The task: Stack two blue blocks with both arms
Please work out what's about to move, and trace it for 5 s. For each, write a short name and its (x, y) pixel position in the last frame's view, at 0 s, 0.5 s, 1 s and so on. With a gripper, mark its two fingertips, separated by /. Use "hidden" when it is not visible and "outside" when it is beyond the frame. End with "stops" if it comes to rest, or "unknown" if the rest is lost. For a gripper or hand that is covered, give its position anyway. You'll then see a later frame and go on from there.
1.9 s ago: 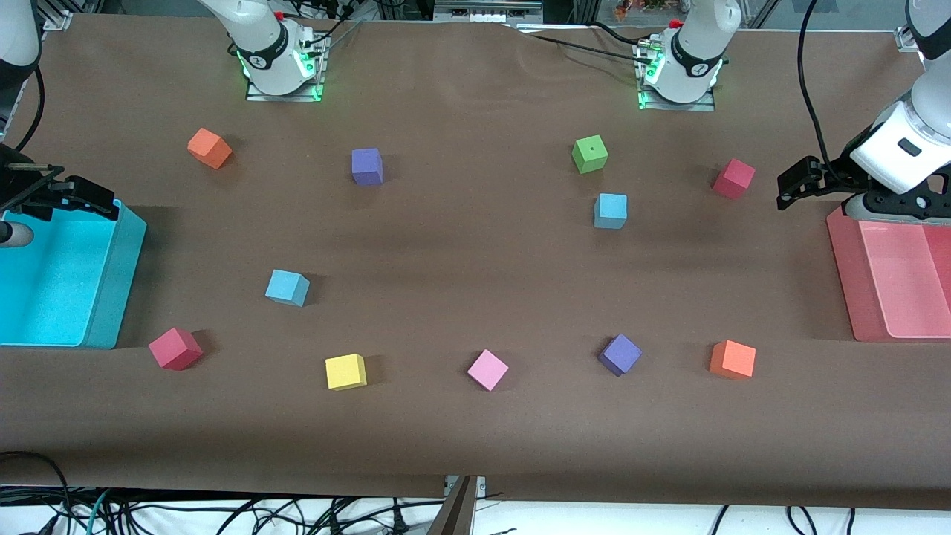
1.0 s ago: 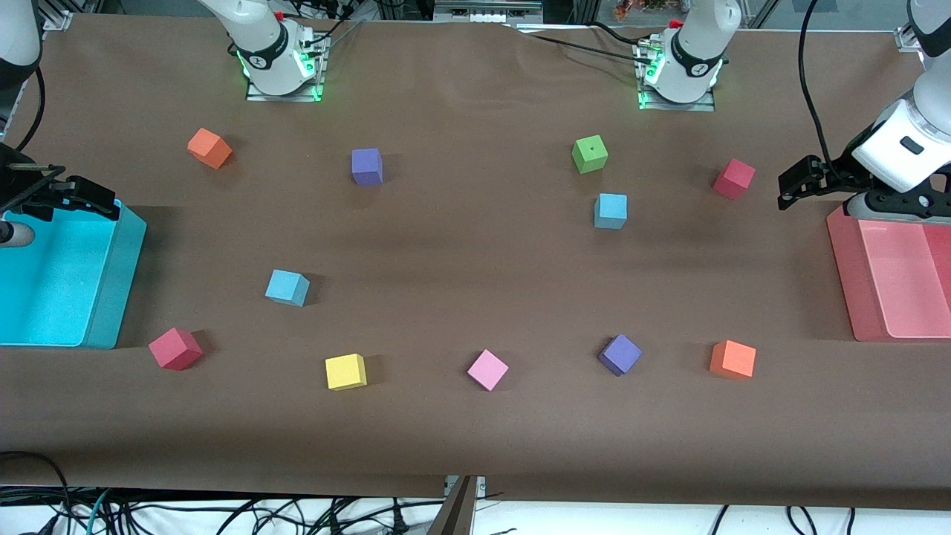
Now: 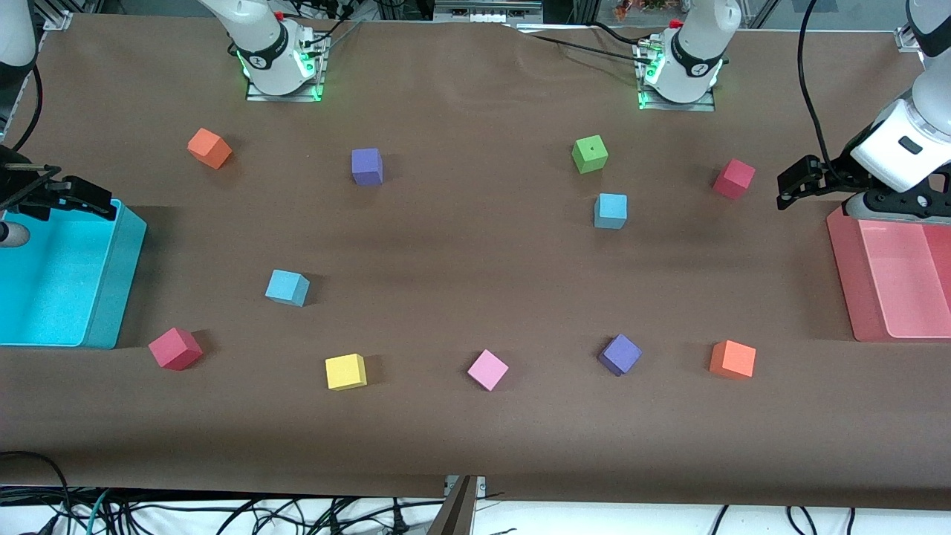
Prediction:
light blue block: (287, 287) (287, 287) (287, 287) (287, 287) (287, 287) (287, 287) (287, 287) (287, 287) (317, 296) (379, 288) (456, 260)
robot's left gripper: (781, 203)/(841, 208) (783, 204)/(843, 207) (784, 200)/(844, 204) (776, 198)/(836, 203) (769, 196)/(830, 203) (741, 212)/(798, 221) (724, 223)/(779, 233) (717, 240)/(772, 250) (705, 239)/(760, 251) stops
robot's right gripper: (52, 215)/(112, 215) (51, 215)/(112, 215) (52, 216)/(112, 216) (67, 223)/(125, 223) (168, 265)/(215, 269) (252, 292)/(294, 296) (261, 288)/(300, 292) (263, 281)/(301, 285) (276, 290)/(301, 292) (366, 276)/(392, 278) (448, 248)/(472, 251)

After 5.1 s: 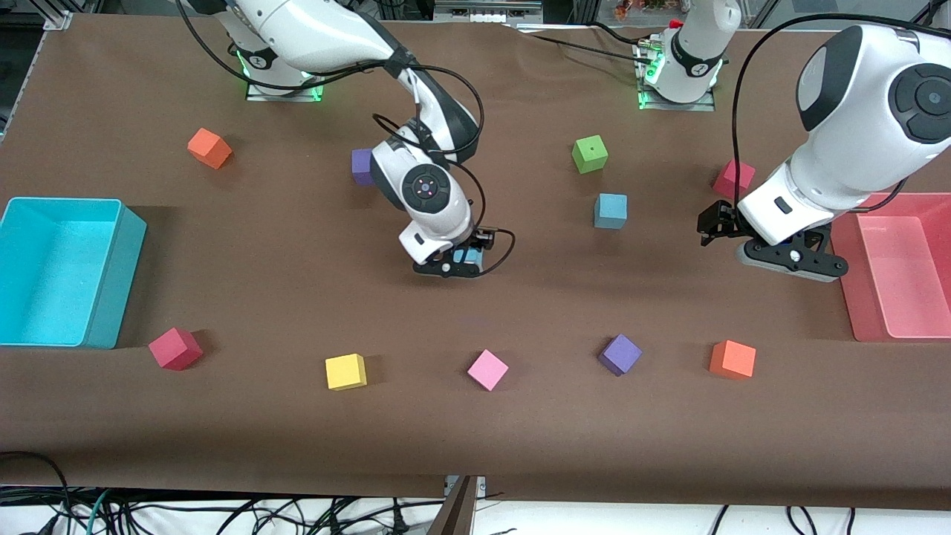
light blue block: (468, 256) (488, 240) stops
robot's right gripper: (454, 247)/(478, 249) (476, 233)/(499, 234) (471, 234)/(508, 235) (444, 247)/(486, 239) (381, 292)/(414, 258) (374, 309)/(391, 269) (391, 303)/(396, 261) (411, 295)/(409, 253) (432, 290)/(426, 250) (455, 283)/(450, 244) (458, 284)/(454, 246)

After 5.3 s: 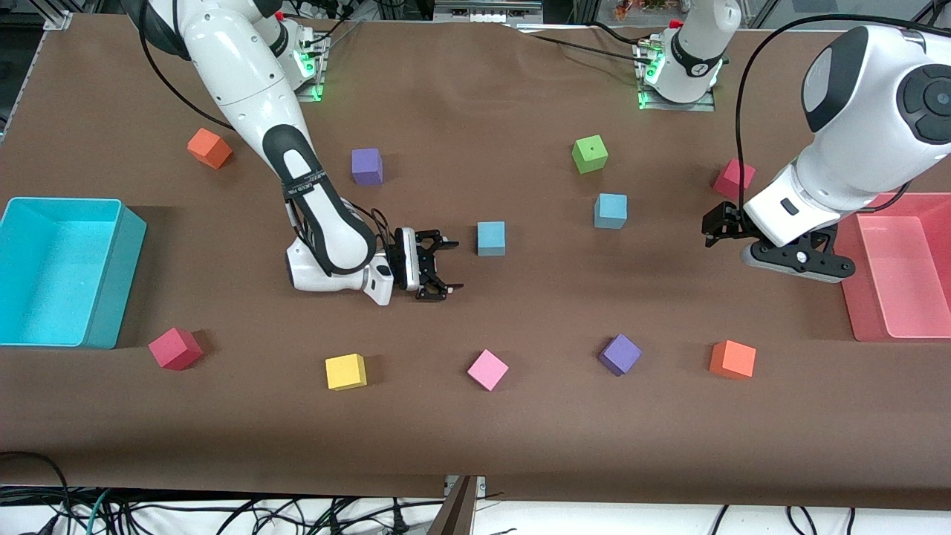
robot's left gripper: (710, 241)/(764, 252) (686, 225)/(738, 233) (642, 219)/(688, 229) (615, 209)/(655, 220) (604, 201)/(641, 212) (593, 204)/(628, 215) (597, 205)/(623, 214) (592, 206)/(615, 213) (541, 207)/(567, 214) (482, 206)/(507, 209) (480, 220)/(505, 224)
robot's right gripper: (461, 284)/(457, 246) (463, 283)/(460, 245) (465, 283)/(462, 245) (472, 280)/(469, 242) (471, 277)/(468, 240) (472, 275)/(468, 238) (474, 274)/(471, 237) stops

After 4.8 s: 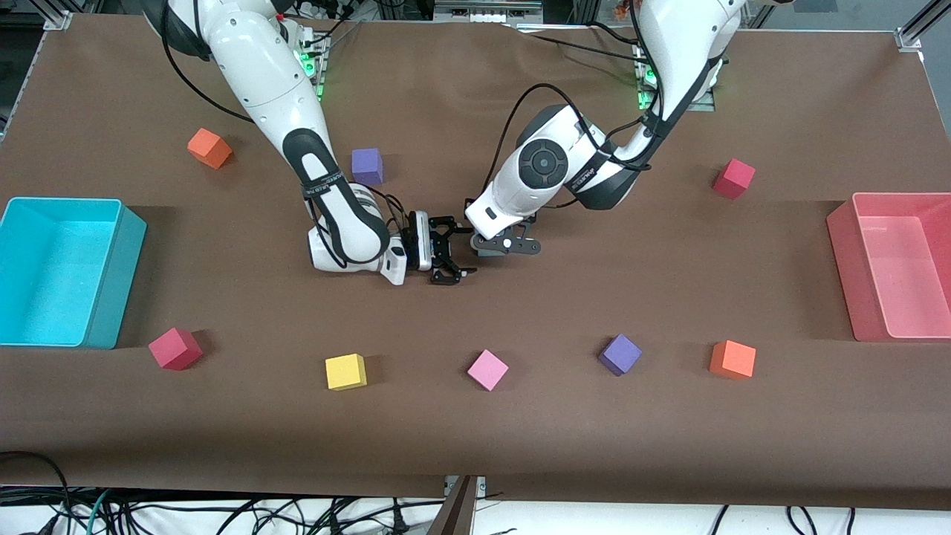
robot's left gripper: (478, 218)/(503, 221) (482, 221)/(507, 225) (478, 219)/(509, 224) (471, 222)/(511, 228) (499, 203)/(544, 208) (594, 170)/(649, 176) (733, 186)/(794, 187) (773, 187)/(832, 189) (764, 178)/(822, 181) stops
robot's right gripper: (475, 268)/(472, 232) (475, 267)/(471, 231) (475, 267)/(472, 230) (475, 267)/(471, 231) (475, 267)/(472, 231) (474, 272)/(471, 236) (444, 301)/(440, 262) (395, 332)/(401, 289) (381, 337)/(409, 303) (327, 322)/(368, 301) (148, 309)/(199, 297)

